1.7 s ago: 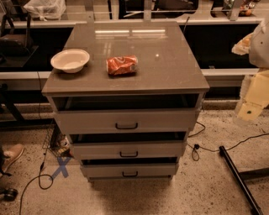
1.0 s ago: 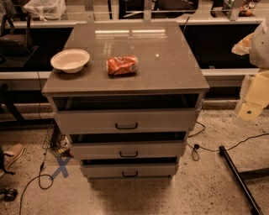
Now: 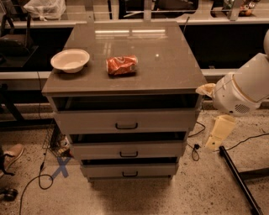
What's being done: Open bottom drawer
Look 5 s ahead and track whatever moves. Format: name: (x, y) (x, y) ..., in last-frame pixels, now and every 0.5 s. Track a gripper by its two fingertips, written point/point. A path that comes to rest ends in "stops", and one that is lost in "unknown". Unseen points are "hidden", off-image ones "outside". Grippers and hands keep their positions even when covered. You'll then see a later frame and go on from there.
robot gripper with yellow fingers: (197, 91)/(209, 149) (196, 110)/(210, 162) (194, 123)/(209, 173) (193, 134)/(207, 183) (188, 140)/(203, 188) (174, 149)/(184, 193) (165, 154)/(174, 197) (161, 158)/(169, 199) (162, 161)/(167, 200) (162, 164)/(166, 200) (160, 163)/(163, 199)

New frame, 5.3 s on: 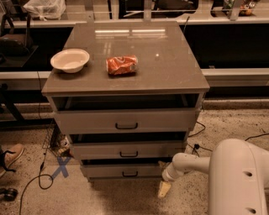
gray drawer with black handle: (129, 168) (129, 168) (129, 168) (129, 169) (129, 170) (129, 171) (129, 173) stops
robot gripper with yellow fingers: (159, 162)/(160, 197) (157, 160)/(156, 194) (155, 160)/(153, 189) (154, 162)/(152, 183) (152, 163)/(150, 178) (152, 166)/(150, 179) (151, 170)/(150, 181) (151, 170)/(149, 181) (151, 166)/(149, 189) (151, 164)/(150, 198) (151, 169)/(150, 198)

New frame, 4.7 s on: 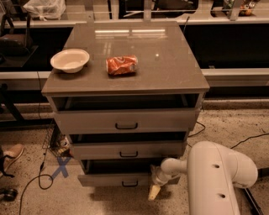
gray drawer with black handle: (129, 173) (129, 175) (129, 177) (129, 181) (129, 184) (129, 185) (129, 185) (129, 185) (129, 186) (129, 188) (129, 191)
robot gripper with yellow fingers: (151, 165)/(150, 199) (151, 171)/(149, 197) (151, 178)/(150, 199) (151, 185)/(150, 202) (151, 192)/(151, 205) (151, 193)/(151, 205) (152, 192)/(151, 208) (154, 188)/(154, 213) (153, 189)/(155, 213) (150, 196)/(154, 213) (150, 204)/(153, 213)

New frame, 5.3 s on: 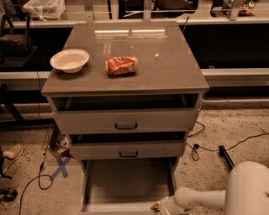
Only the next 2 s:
robot gripper with yellow fingers: (151, 208)/(153, 213) (151, 206)/(153, 213) (152, 202)/(155, 213) (156, 193)/(161, 213) (159, 184)/(167, 213)

